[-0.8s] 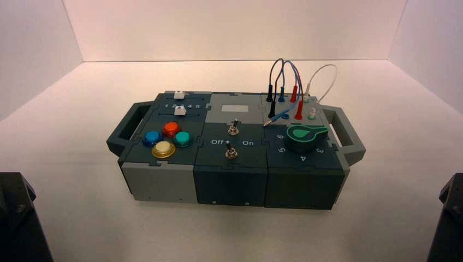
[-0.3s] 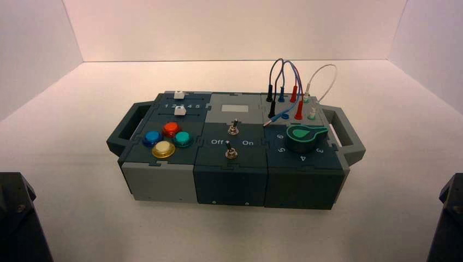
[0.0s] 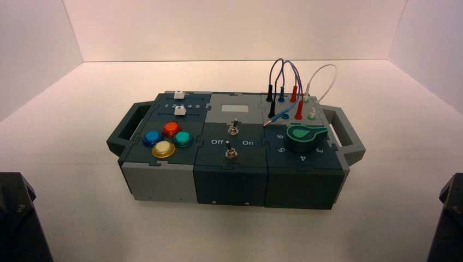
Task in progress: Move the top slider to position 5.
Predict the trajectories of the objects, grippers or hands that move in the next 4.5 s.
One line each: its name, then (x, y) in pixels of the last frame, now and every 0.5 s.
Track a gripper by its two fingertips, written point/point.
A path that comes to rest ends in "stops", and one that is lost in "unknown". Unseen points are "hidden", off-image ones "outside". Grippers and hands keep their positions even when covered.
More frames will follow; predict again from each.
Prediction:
white slider knob: (179, 95) (179, 95) (179, 95) (179, 95) (179, 95) (179, 95) (179, 95) (185, 95) (195, 96) (200, 96)
left gripper: outside outside outside outside (152, 58)/(155, 58) (162, 76)/(165, 75) (171, 93)/(175, 93) (176, 99)/(180, 98) (185, 100)/(189, 99) (191, 100)/(195, 99)
right gripper: outside outside (300, 7)/(302, 9) (281, 16)/(283, 17) (262, 24)/(265, 26) stops

